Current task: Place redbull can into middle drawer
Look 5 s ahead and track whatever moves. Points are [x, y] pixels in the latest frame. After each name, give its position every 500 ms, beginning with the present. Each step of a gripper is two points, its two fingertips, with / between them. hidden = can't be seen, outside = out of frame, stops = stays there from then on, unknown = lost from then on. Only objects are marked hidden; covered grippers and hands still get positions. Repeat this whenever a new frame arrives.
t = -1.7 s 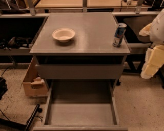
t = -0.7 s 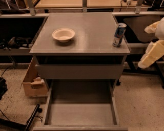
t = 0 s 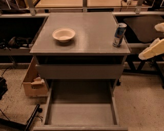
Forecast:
blue and silver Red Bull can: [119, 35] [119, 35] [119, 35] [119, 35] [119, 35] [119, 35] [119, 35] [121, 34] [121, 30] [116, 31] [107, 44]
robot gripper with cream fingers: [140, 57]/[156, 27] [136, 54]/[153, 29] [133, 51]/[151, 30] [129, 48]/[147, 31] [123, 44]/[139, 27] [117, 39]/[130, 24] [111, 34]/[120, 26] [114, 32]/[117, 27] [112, 28]/[116, 22] [107, 29]/[111, 21] [98, 43]/[102, 35]

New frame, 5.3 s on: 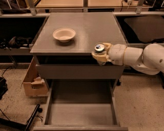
blue and silver Red Bull can: [101, 54] [100, 63] [99, 72] [98, 82] [98, 93] [97, 97] [97, 99] [96, 100] [96, 103] [97, 105] [97, 105]
robot gripper with cream fingers: [93, 54]/[97, 47] [92, 63]/[96, 55] [92, 71]/[95, 64] [91, 81]/[95, 75] [92, 93]/[94, 87] [91, 98]/[93, 92] [91, 99]/[93, 93] [91, 100]/[93, 93] [90, 104]/[93, 92] [93, 111]/[97, 87] [95, 113]/[97, 86]

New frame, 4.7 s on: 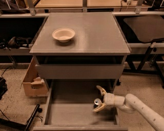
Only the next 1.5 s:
robot gripper with cream fingers: [93, 111]/[97, 86] [95, 114]/[97, 86] [103, 123]/[100, 91] [111, 129]/[105, 94]

